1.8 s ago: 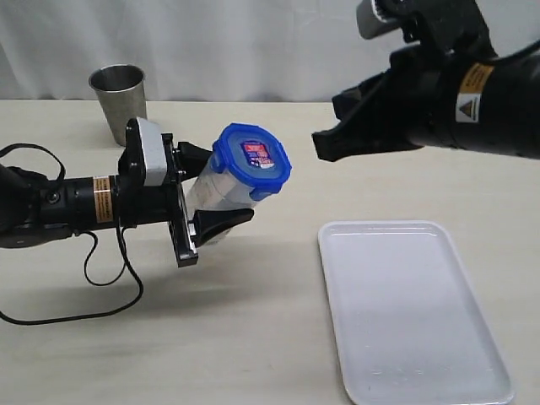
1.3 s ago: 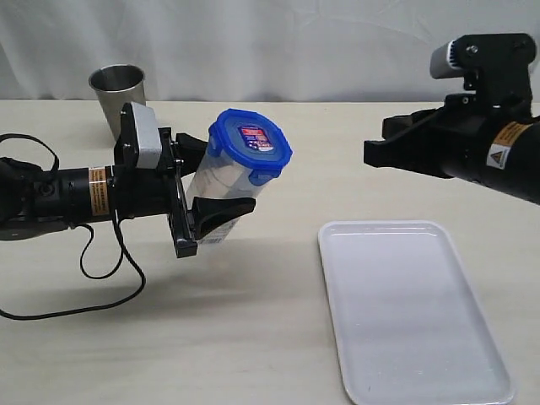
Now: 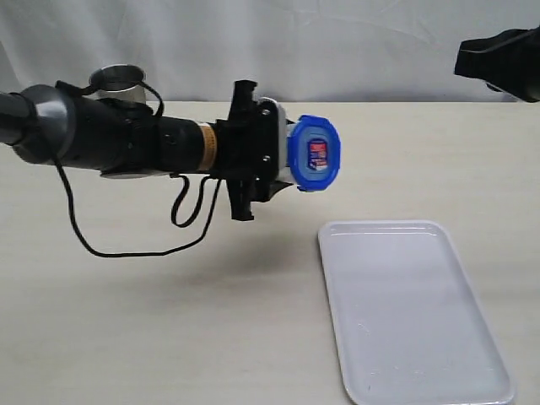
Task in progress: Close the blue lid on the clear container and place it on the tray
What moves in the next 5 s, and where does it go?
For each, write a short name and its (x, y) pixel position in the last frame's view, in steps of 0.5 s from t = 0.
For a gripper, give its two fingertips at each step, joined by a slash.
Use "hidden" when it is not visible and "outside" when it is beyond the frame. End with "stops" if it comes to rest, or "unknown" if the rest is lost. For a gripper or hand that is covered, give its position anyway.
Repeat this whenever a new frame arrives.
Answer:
clear container with blue lid: (289, 152) (339, 161) (346, 160) (365, 163) (380, 178) (384, 196) (388, 215) (388, 218) (386, 218) (384, 218) (391, 225)
robot's left gripper: (286, 127)/(286, 183) (365, 140)/(330, 187) (379, 157)/(330, 187) (385, 152)/(341, 191) (379, 131)/(401, 190) (441, 152)/(476, 205) (393, 183)/(421, 226) (391, 198)/(416, 243) (389, 210)/(411, 260) (374, 206)/(393, 257) (361, 219)/(367, 273)
robot's right gripper: (454, 52)/(457, 52) (454, 49)/(457, 49) (447, 48)/(450, 48) (445, 50)/(448, 50) (451, 53)/(454, 53) (477, 63)/(480, 63) (474, 68)/(478, 68) (468, 65)/(471, 65) stops

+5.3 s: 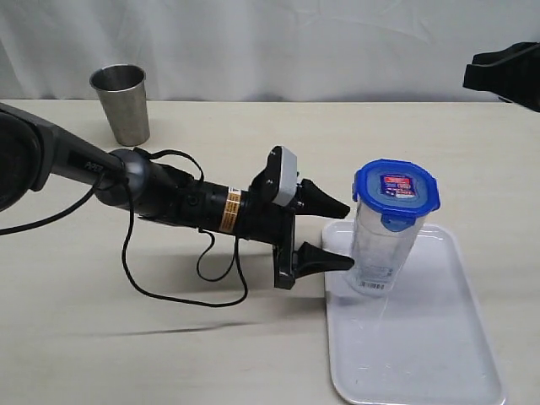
robot's left gripper: (351, 215)/(355, 268) (326, 200)/(329, 220) (294, 157)/(295, 158) (225, 78)/(227, 80) (141, 24)/(144, 25) (144, 22)/(147, 23) (144, 22)/(147, 23) (144, 22)/(147, 23) (144, 22)/(147, 23) (149, 23)/(152, 25) (151, 24)/(154, 25)
robot's right gripper: (468, 65)/(471, 65) (467, 65)/(471, 65) (461, 56)/(464, 56) (504, 6)/(507, 5) outside outside stops

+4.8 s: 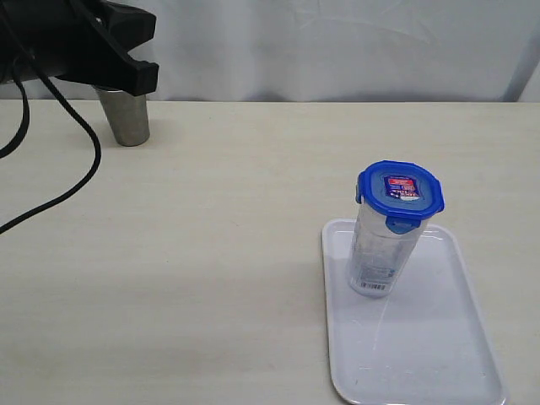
robot's left gripper: (149, 23)/(152, 25) outside outside (63, 26)/(67, 29) outside outside outside outside outside outside outside

